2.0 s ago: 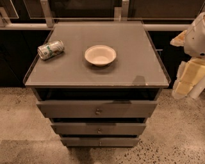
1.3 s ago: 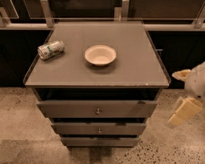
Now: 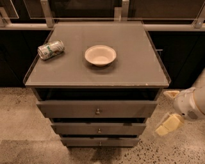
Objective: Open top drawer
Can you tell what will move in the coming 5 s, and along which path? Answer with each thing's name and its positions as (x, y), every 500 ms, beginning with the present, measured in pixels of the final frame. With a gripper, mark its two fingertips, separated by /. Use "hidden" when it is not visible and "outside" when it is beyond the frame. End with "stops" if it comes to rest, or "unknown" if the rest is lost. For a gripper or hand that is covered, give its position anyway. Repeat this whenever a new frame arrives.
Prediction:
gray top drawer: (97, 103) (97, 103) (97, 103) (97, 103) (97, 103) (97, 103) (97, 103) (97, 103) (97, 103) (97, 104) (97, 108)
white robot gripper with yellow fingers: (164, 93)/(156, 134) (154, 93)/(145, 132) (143, 92)/(135, 129) (137, 92)/(128, 127) (138, 93)/(128, 127) (138, 93)/(127, 126) (136, 93)/(125, 124) (135, 92)/(124, 122) (136, 92)/(124, 123) (138, 95)/(127, 127) (141, 103)/(132, 135)

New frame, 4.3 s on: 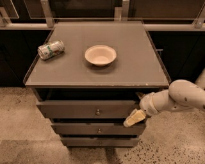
gray top drawer: (97, 103) (97, 107) (97, 109) (97, 110) (97, 110) (97, 111) (97, 111) (97, 111) (97, 112) (97, 114) (97, 115)
white robot gripper with yellow fingers: (136, 93)/(125, 125) (140, 100)/(131, 133) (141, 104)/(133, 136) (141, 105)/(133, 137) (140, 105)/(133, 136) (139, 105)/(132, 136) (133, 99)/(127, 130) (132, 102)/(126, 132) (132, 106)/(126, 136) (134, 110)/(128, 141) (135, 115)/(129, 146)

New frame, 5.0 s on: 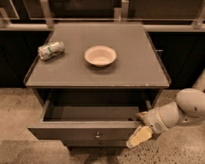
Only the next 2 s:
gray top drawer: (97, 115) (96, 117) (96, 120) stops
white robot gripper with yellow fingers: (135, 115)/(129, 146) (137, 116)/(130, 147) (140, 121)/(132, 152) (148, 117)/(138, 152) (157, 110)/(143, 148)

